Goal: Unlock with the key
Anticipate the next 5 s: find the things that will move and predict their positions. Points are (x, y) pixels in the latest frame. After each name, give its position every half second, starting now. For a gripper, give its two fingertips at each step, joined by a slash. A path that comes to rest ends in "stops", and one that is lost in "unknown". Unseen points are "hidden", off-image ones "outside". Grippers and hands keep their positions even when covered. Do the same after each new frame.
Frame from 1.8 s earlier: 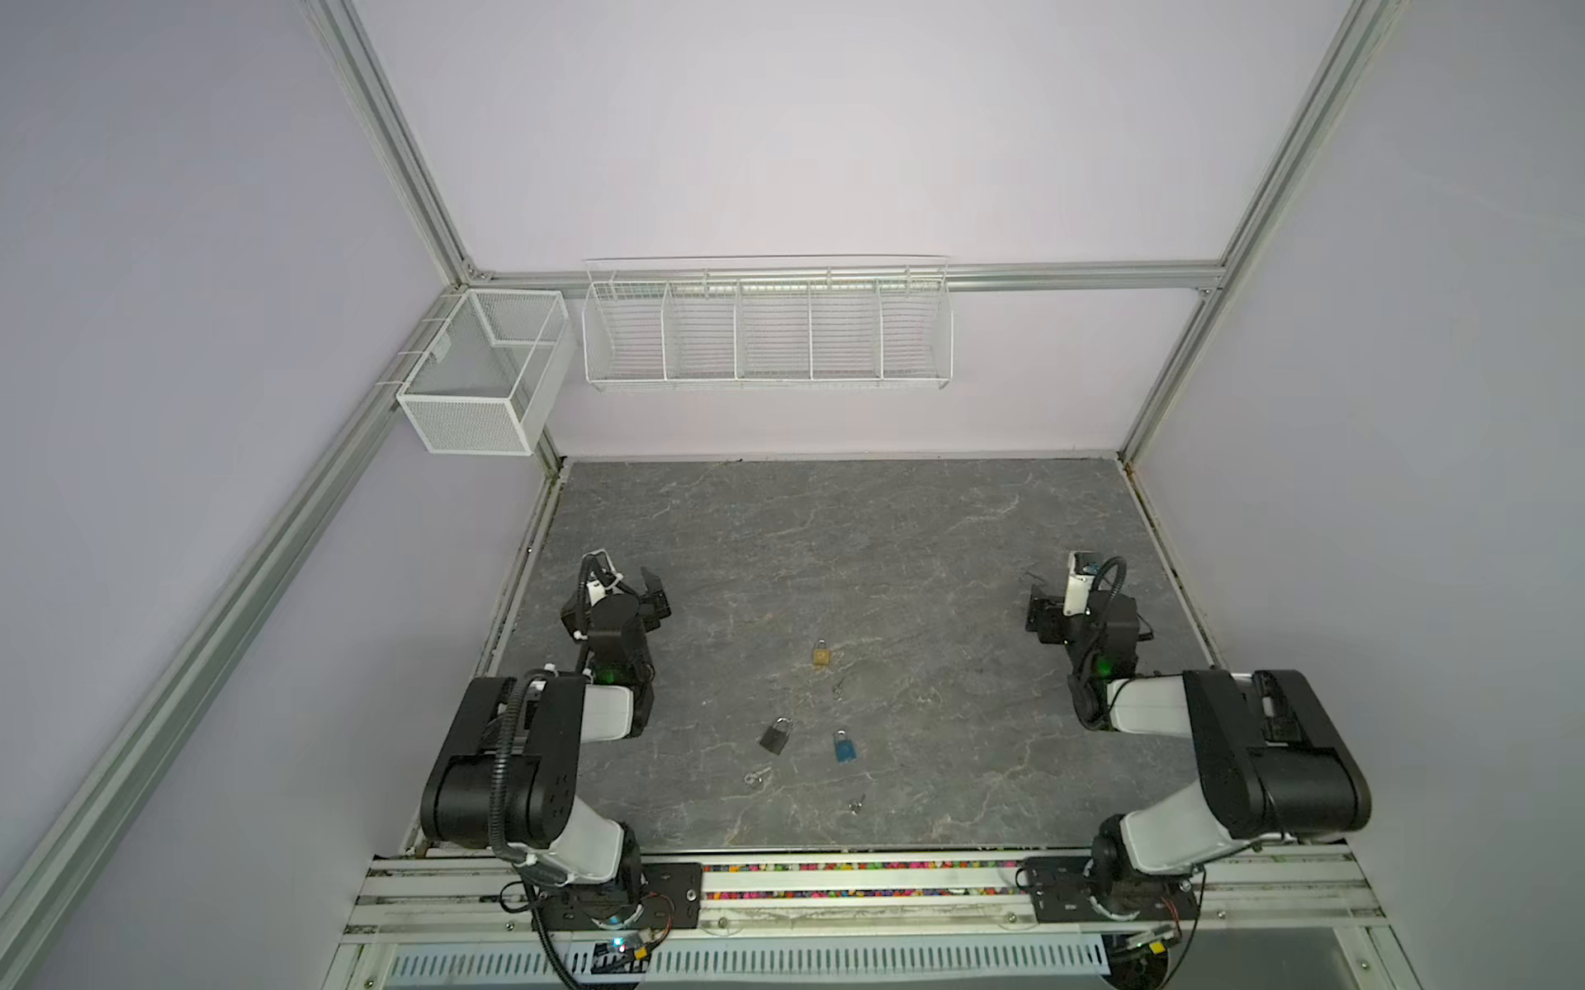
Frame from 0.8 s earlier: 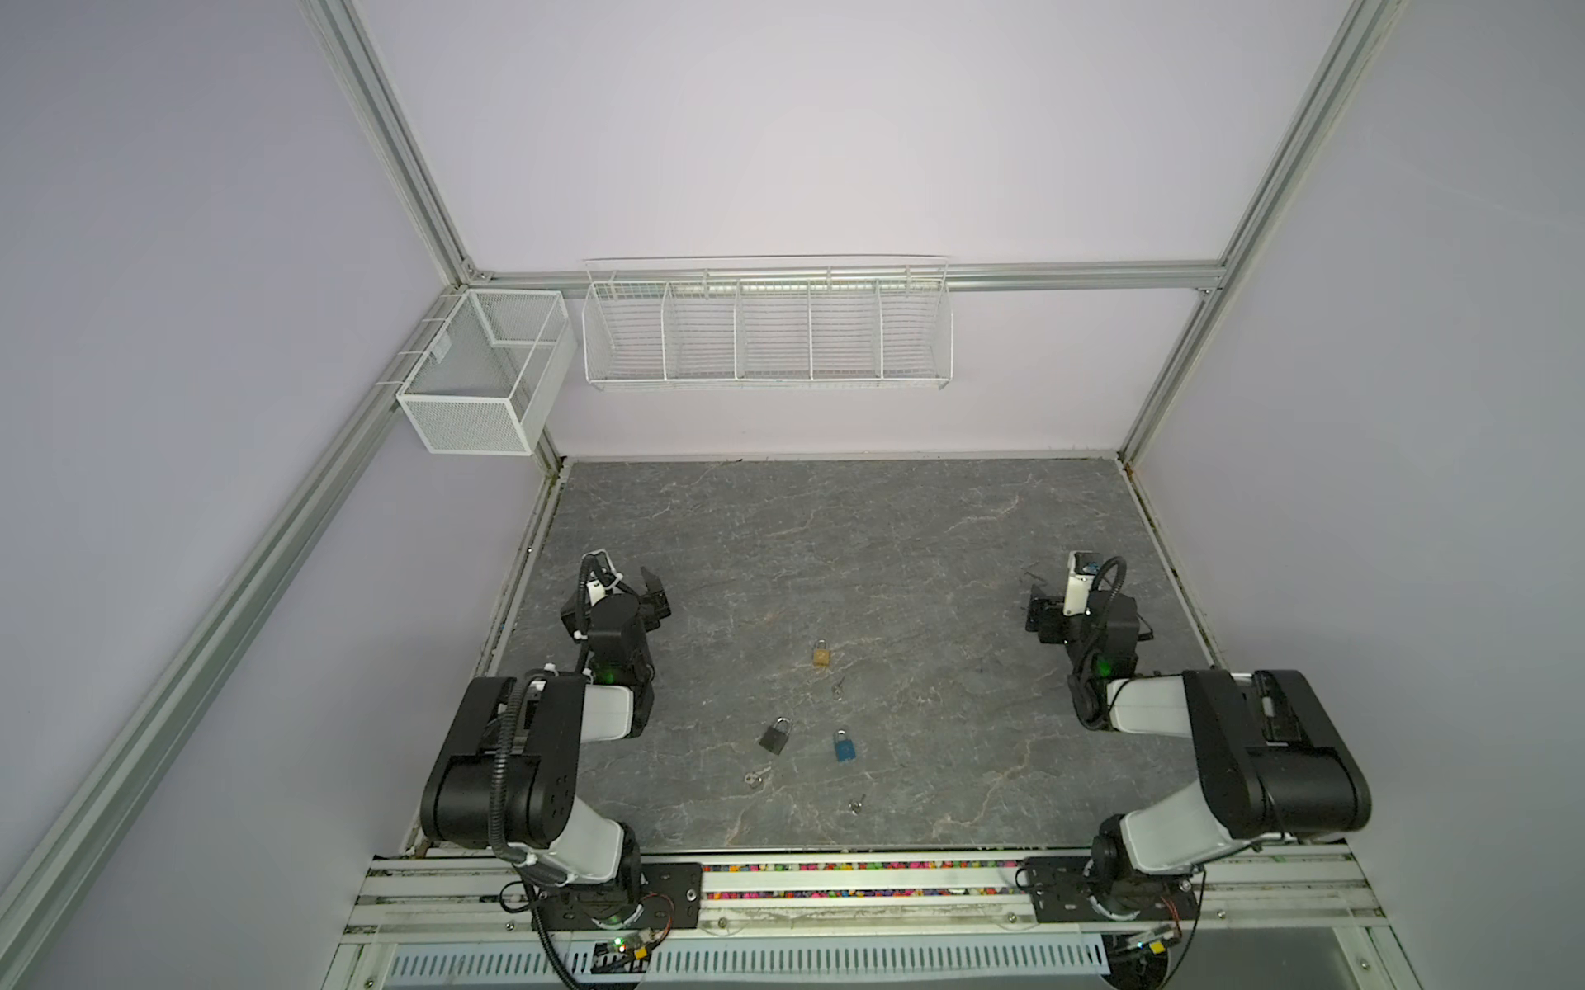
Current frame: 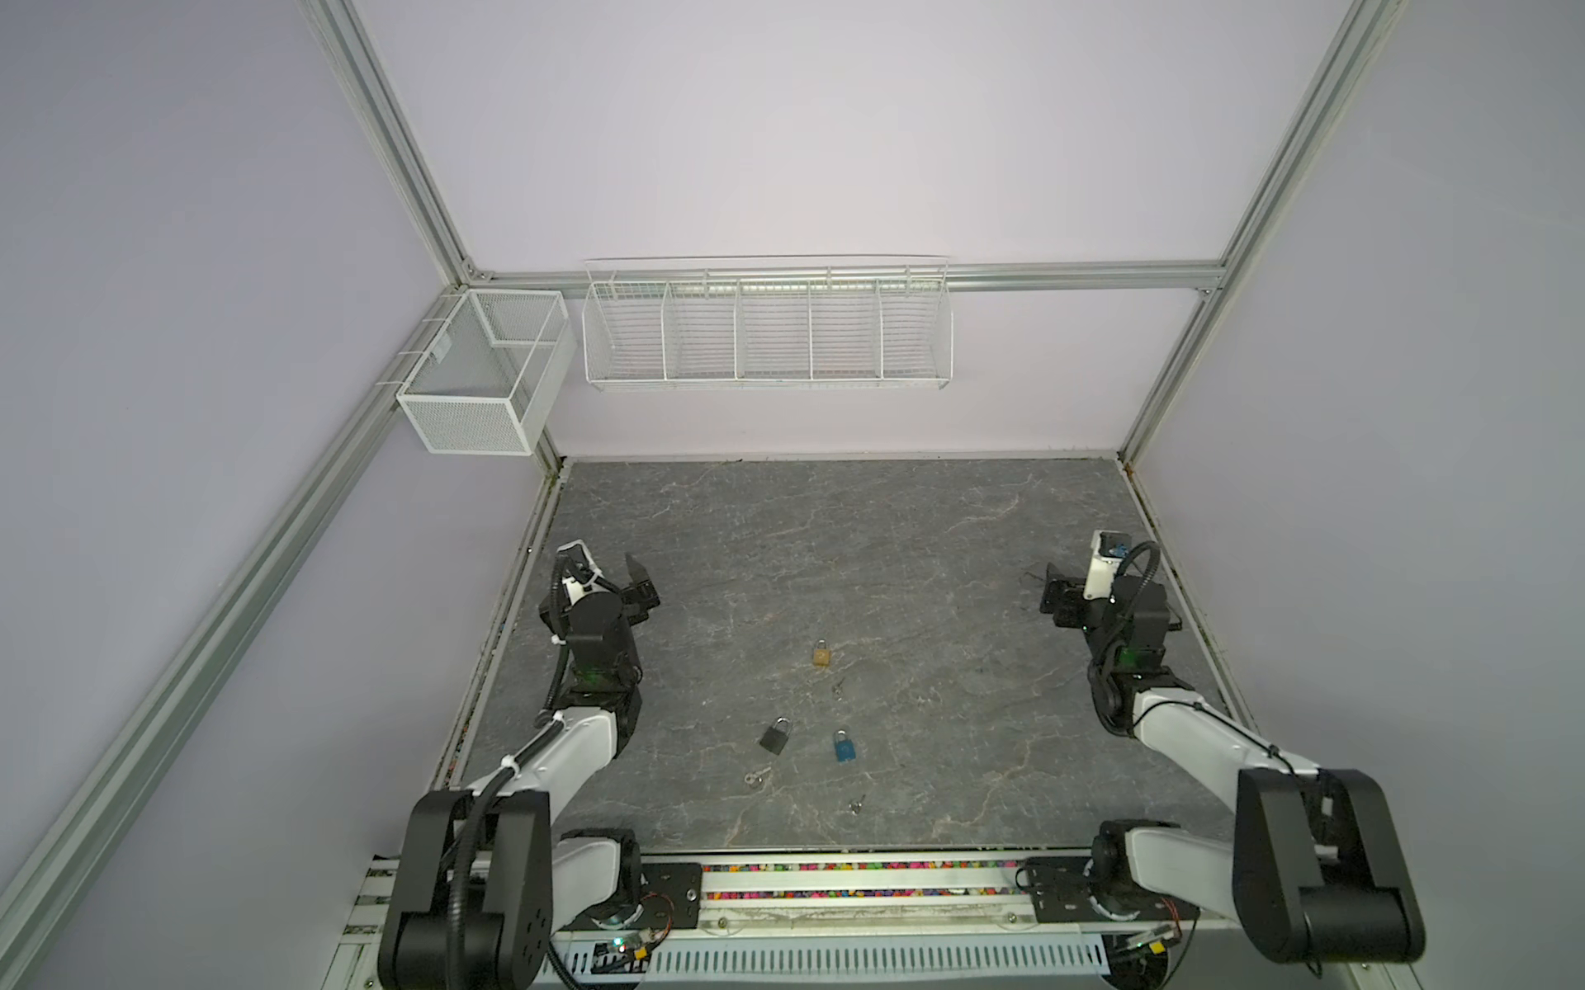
left gripper: (575, 557)/(627, 552) (565, 554)/(614, 549) (641, 582)/(684, 574) (698, 627)/(737, 627) (723, 656)/(760, 661) (716, 661)/(753, 668) stops
right gripper: (1048, 562)/(1095, 564) (1067, 567)/(1107, 564) (991, 621)/(1025, 604) (913, 728)/(927, 702) (856, 801)/(860, 772) (844, 814)/(849, 790) stops

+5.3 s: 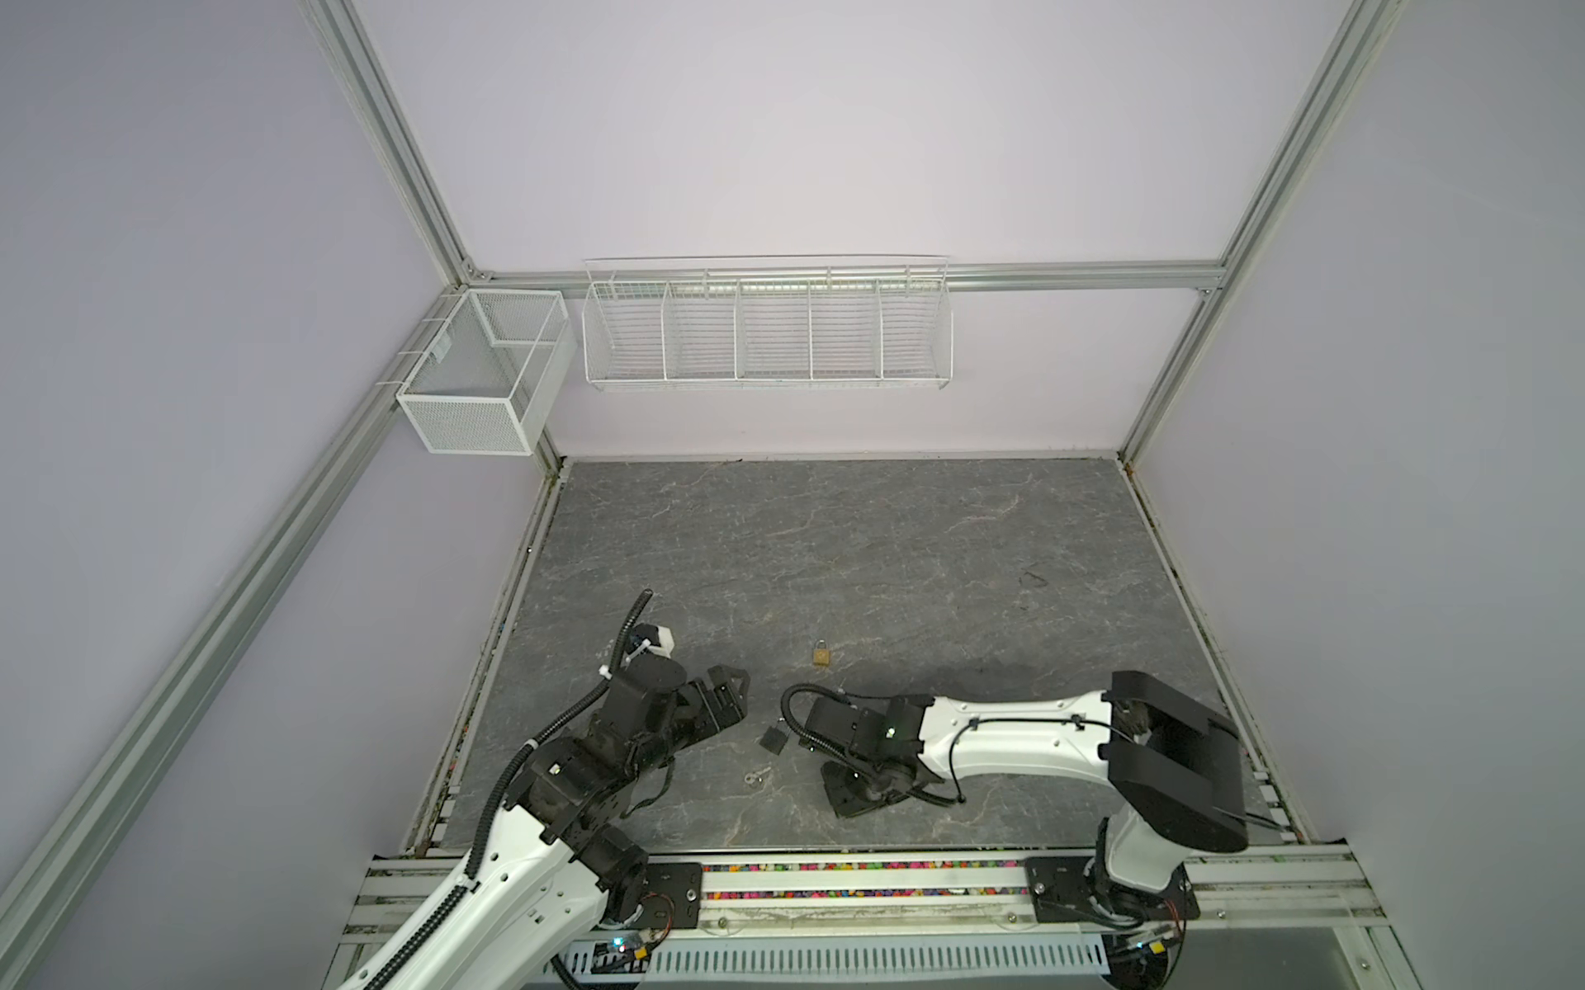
left gripper: (713, 666)/(750, 673) (712, 666)/(749, 673) (708, 669)/(745, 676) (703, 673)/(741, 681) (703, 673)/(741, 681) (707, 669)/(745, 678) (719, 657)/(758, 662) (753, 635)/(789, 640) (820, 624)/(845, 647) (869, 625)/(886, 645) (897, 628)/(905, 639)
right gripper: (842, 812)/(849, 797) (842, 811)/(849, 798) (842, 808)/(848, 800) (841, 807)/(844, 802) (838, 805)/(841, 800) (841, 794)/(843, 790) (852, 758)/(855, 753) (871, 688)/(874, 683) (886, 633)/(889, 628) (890, 625)/(893, 620) (895, 624)/(898, 618)

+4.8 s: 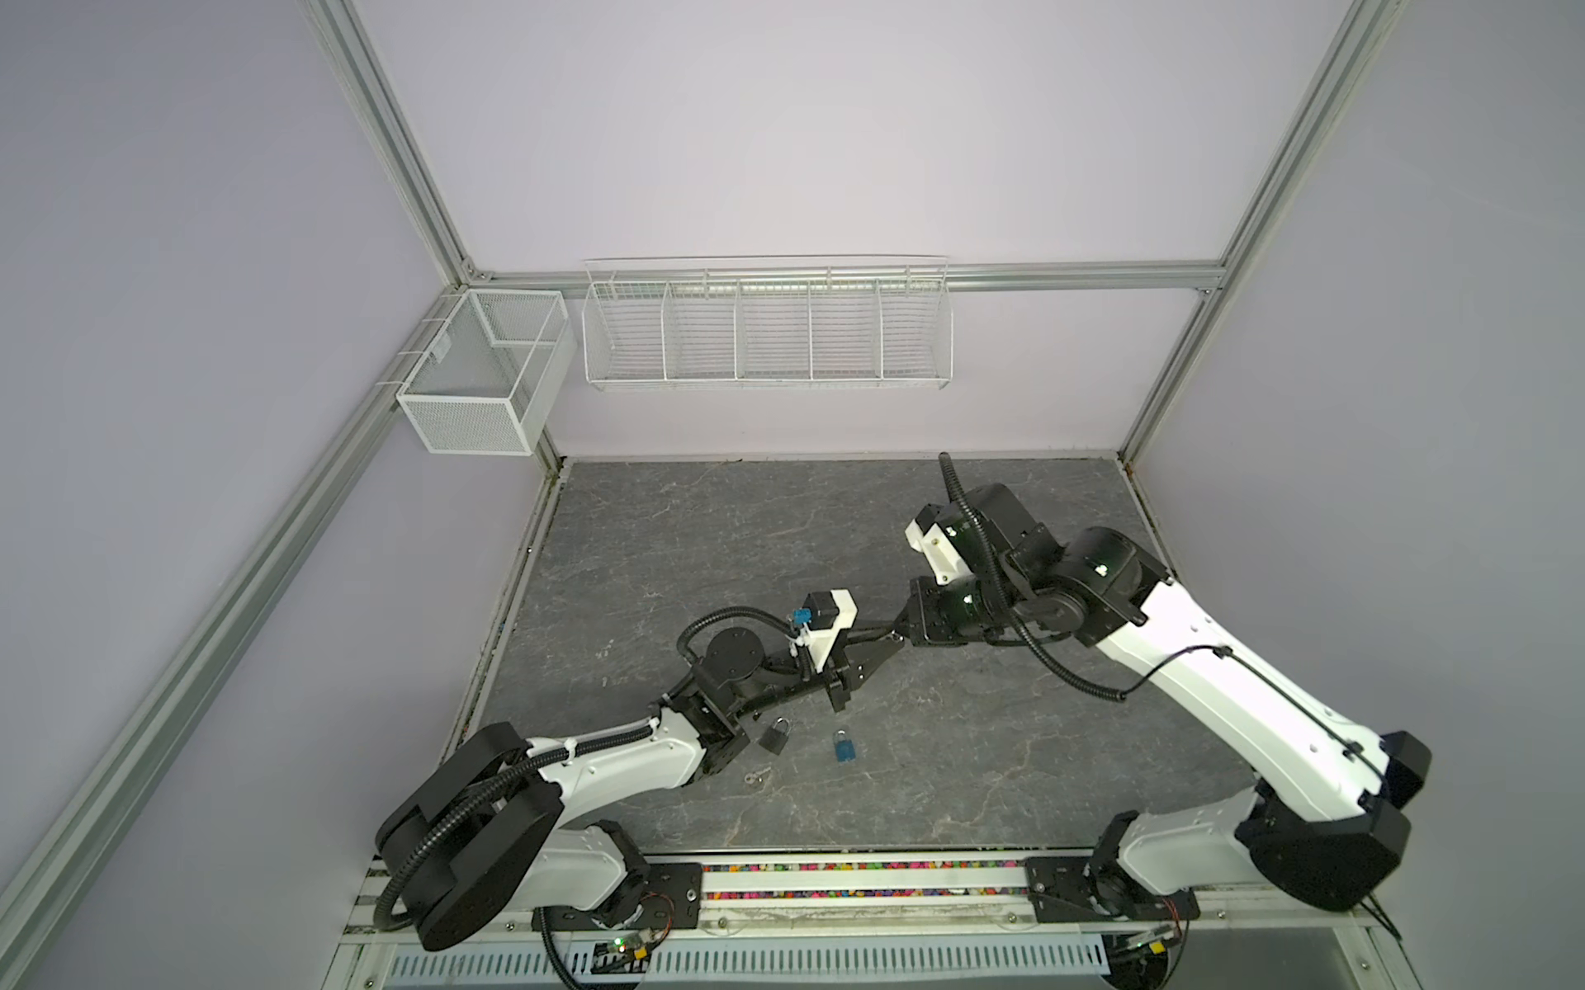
small silver key: (894, 629) (904, 631) (906, 636) (904, 648) (904, 656) (904, 658) (906, 659) (908, 661) (906, 658) (899, 619) (879, 577)
left gripper: (892, 624)/(904, 639) (904, 634)/(906, 639) (904, 636)/(906, 641) (902, 648)/(904, 653) (903, 656)/(906, 661) (904, 658)/(906, 663) (906, 660)/(908, 665) (908, 663)/(911, 668) (901, 646)/(909, 668) (850, 611)/(874, 636) (812, 564)/(830, 564)
right gripper: (892, 624)/(894, 619) (901, 624)/(904, 616) (904, 624)/(906, 611) (900, 632)/(904, 619) (901, 651)/(904, 640) (900, 659)/(902, 652) (901, 658)/(903, 653) (903, 658)/(906, 653) (904, 658)/(906, 653) (896, 619)/(899, 614) (877, 579)/(879, 574)

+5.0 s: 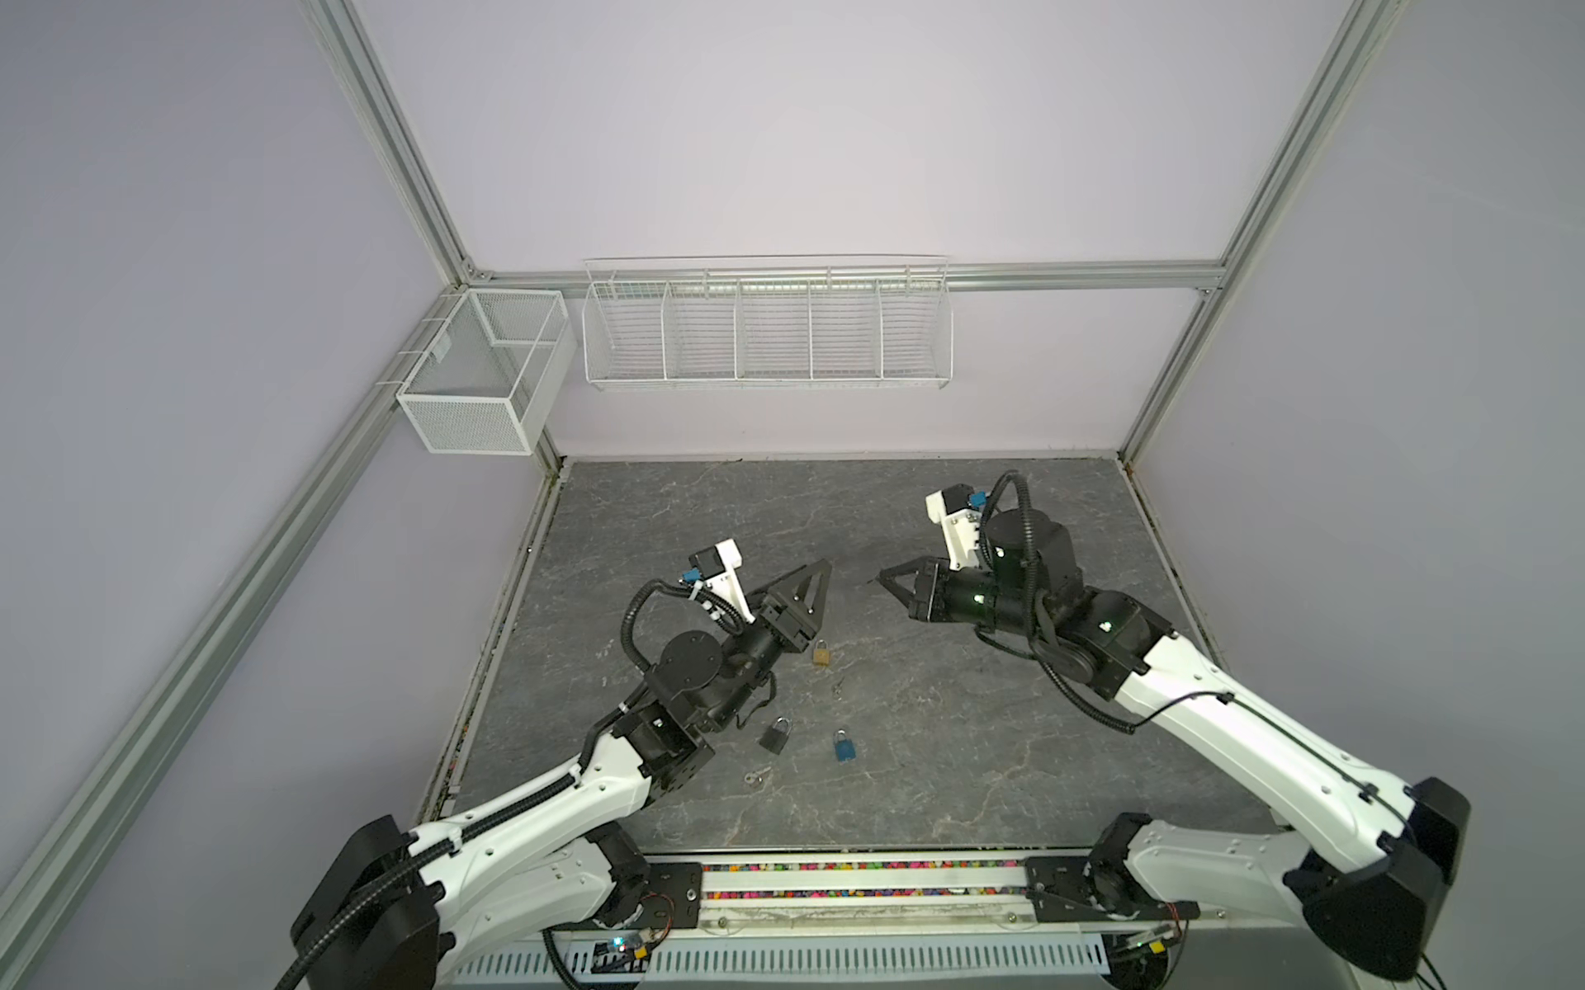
small silver key: (879, 577) (873, 557) (868, 543) (869, 540) (871, 537) (869, 536) (862, 532) (866, 540) (874, 544) stops
left gripper: (812, 564)/(830, 564) (832, 546)/(850, 552) (850, 535)/(864, 544) (856, 532)/(867, 543) (854, 527)/(867, 540) (849, 526)/(865, 540) (835, 522)/(857, 537) (847, 530)/(862, 540) (859, 535)/(866, 540) stops
right gripper: (877, 579)/(879, 574) (872, 559)/(875, 554) (868, 546)/(871, 541) (869, 543)/(872, 538) (872, 540)/(876, 534) (872, 538)/(874, 532) (864, 537)/(867, 530) (869, 554)/(871, 540) (874, 566)/(876, 549) stops

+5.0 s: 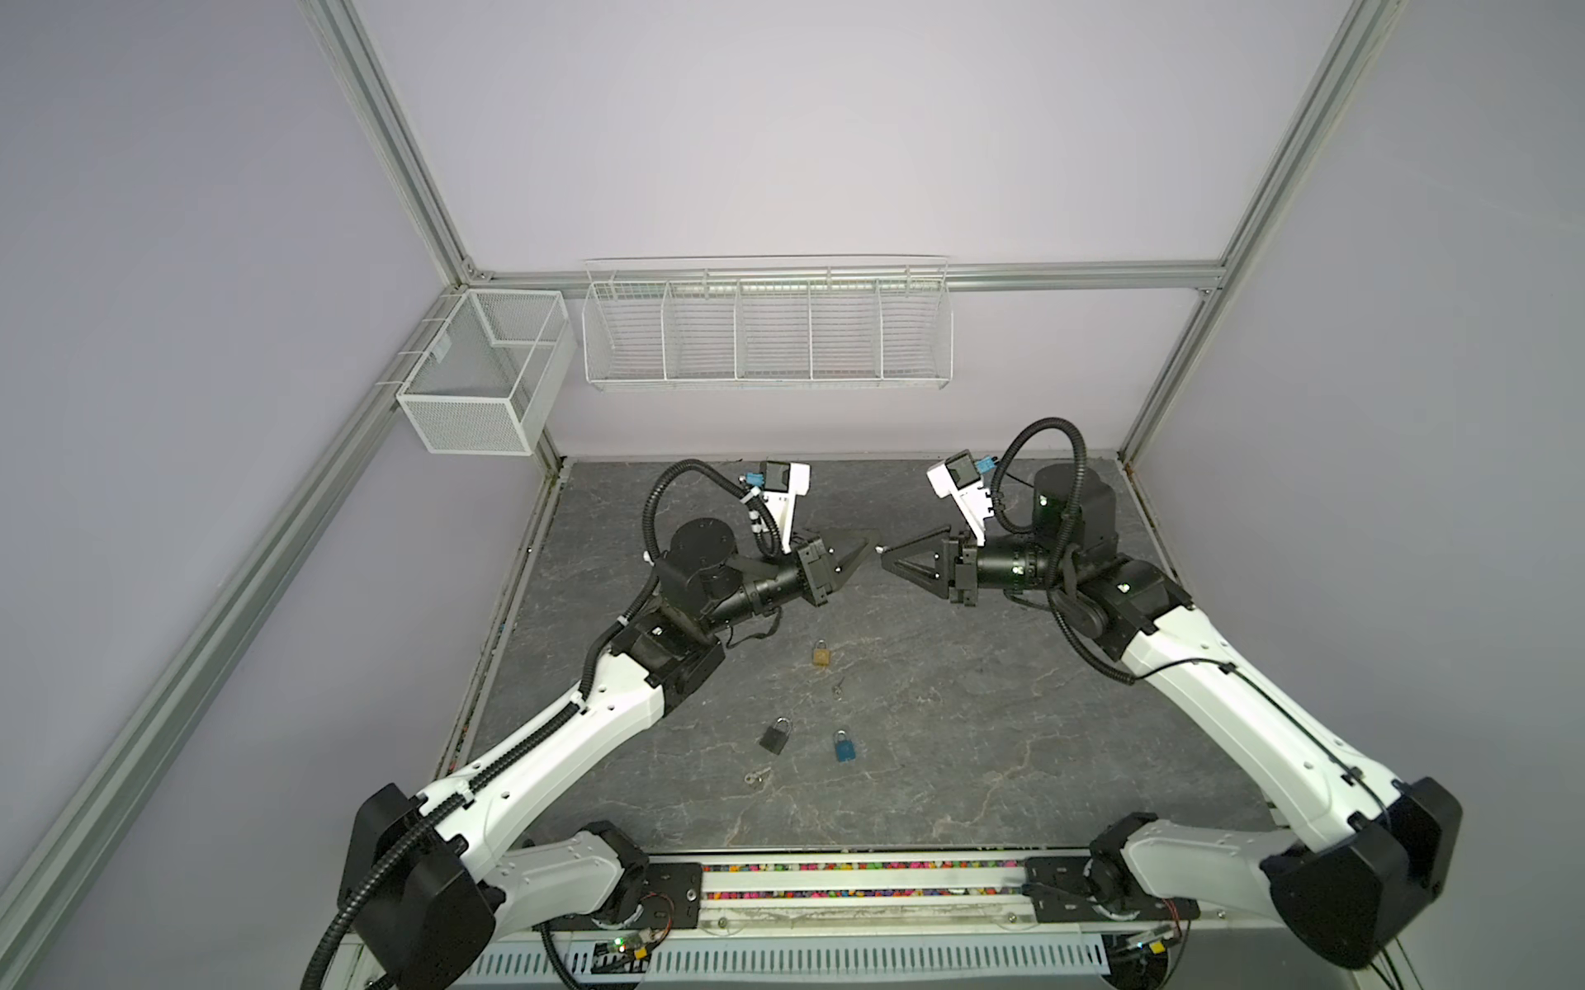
small silver key: (879, 547) (881, 549) (883, 549) (885, 552) (900, 600) (921, 689) (926, 713) (935, 711) (940, 708) stops
left gripper: (867, 542)/(872, 544) (869, 542)/(874, 544) (871, 542)/(874, 544) (869, 542)/(872, 545) (830, 547)/(838, 555) (836, 658)/(859, 672) (843, 718)/(875, 729) (836, 738)/(864, 748) stops
right gripper: (879, 562)/(882, 552) (881, 562)/(884, 552) (882, 560)/(884, 554) (883, 562)/(886, 557) (905, 610)/(908, 605) (924, 696)/(926, 691) (928, 721)/(931, 716) (937, 721)/(940, 716) stops

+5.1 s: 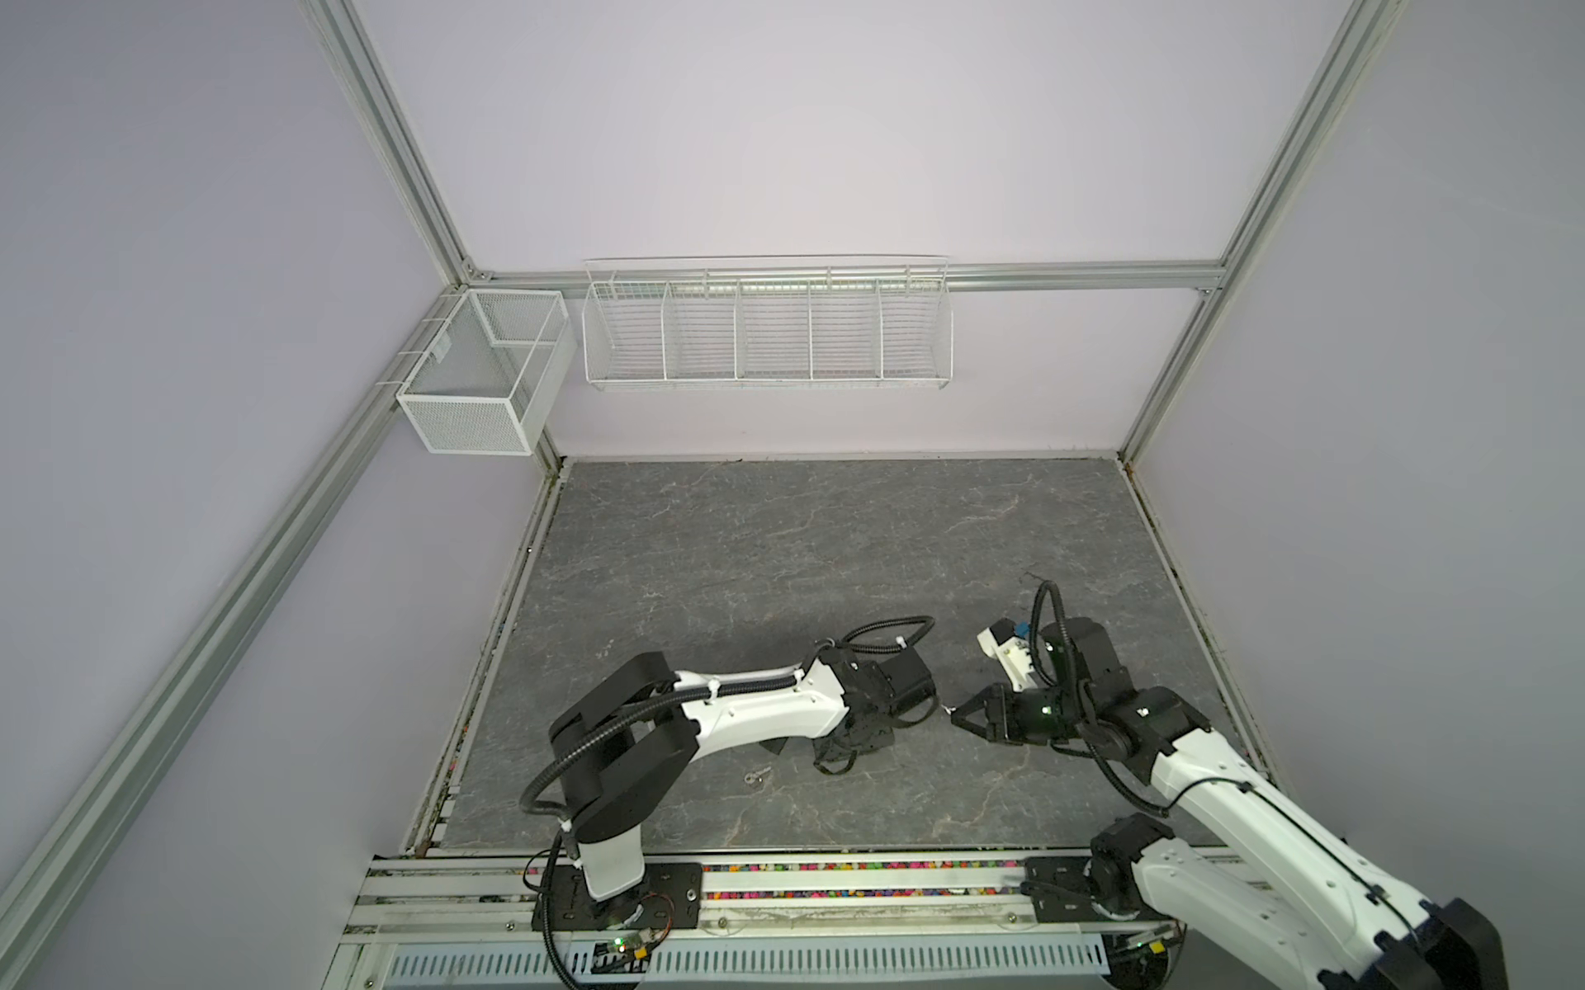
small silver key: (948, 710) (954, 686) (924, 666) (882, 641) (874, 628) (871, 625) (869, 621) (866, 618) (862, 616) stops
left gripper: (842, 735)/(862, 740) (867, 656)/(884, 663) (844, 621)/(859, 629) (849, 612)/(863, 620) (854, 606)/(869, 614) (851, 606)/(865, 614) (849, 606)/(862, 614) stops
right gripper: (948, 718)/(951, 713) (956, 693)/(958, 688) (926, 676)/(929, 671) (885, 650)/(887, 645) (876, 635)/(879, 630) (874, 632)/(876, 627) (871, 629)/(874, 624) (868, 626)/(871, 621) (864, 624)/(867, 619) stops

